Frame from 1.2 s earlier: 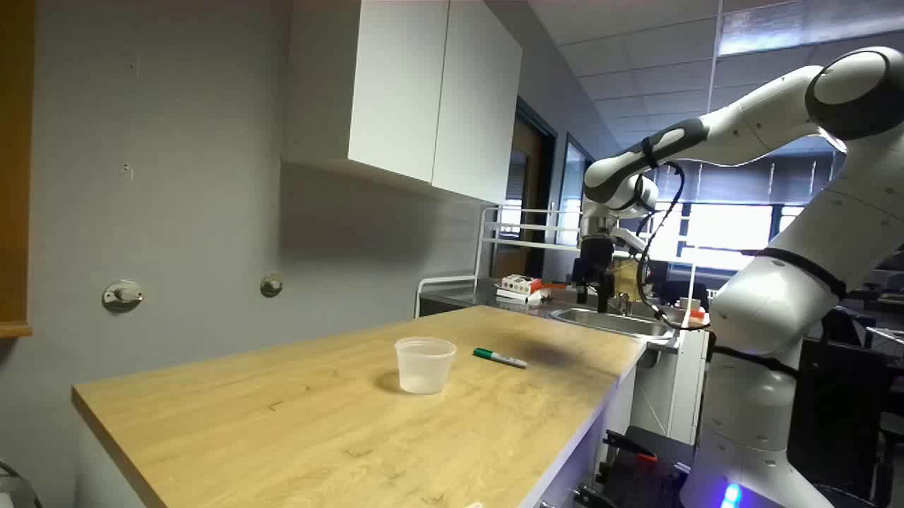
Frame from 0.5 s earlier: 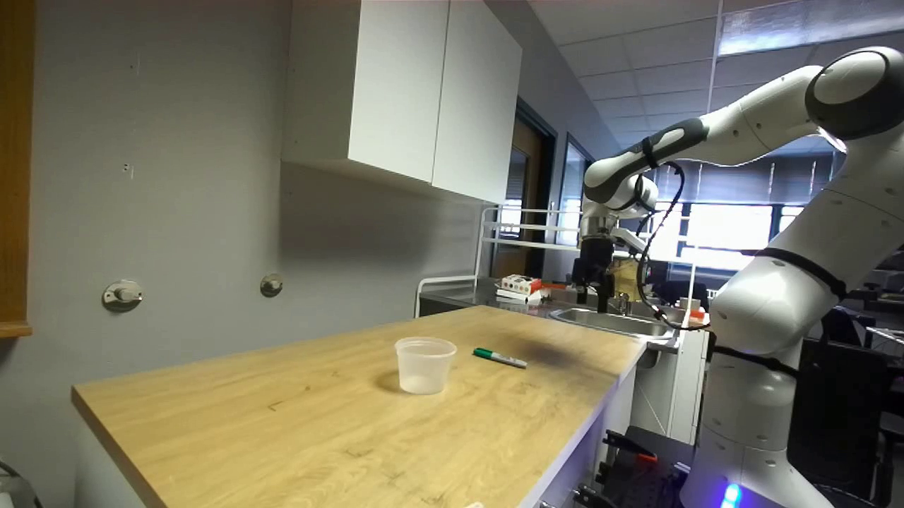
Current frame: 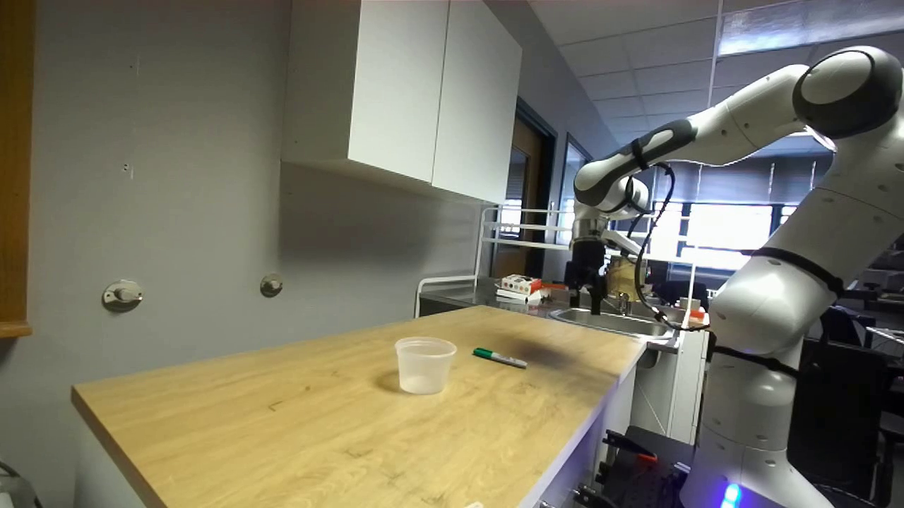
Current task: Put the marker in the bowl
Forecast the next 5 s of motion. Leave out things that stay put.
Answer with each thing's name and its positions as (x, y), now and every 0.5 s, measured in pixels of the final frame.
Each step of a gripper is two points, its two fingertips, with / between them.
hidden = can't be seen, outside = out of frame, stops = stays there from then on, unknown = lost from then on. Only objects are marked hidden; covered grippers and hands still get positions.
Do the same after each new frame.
green-capped marker: (500, 358) (500, 358) (500, 358) (501, 358) (501, 358) (496, 340) (490, 321) (481, 302) (459, 285) (440, 295) (432, 321)
gripper: (595, 315)/(575, 308) (553, 310)/(531, 307) (519, 317)/(496, 321) (514, 339)/(491, 347) (507, 351)/(493, 356) (503, 351)/(497, 353) (499, 335)/(492, 337) (482, 296)/(475, 296) (460, 280)/(452, 280) (439, 287)/(431, 288) (430, 314)/(422, 316)

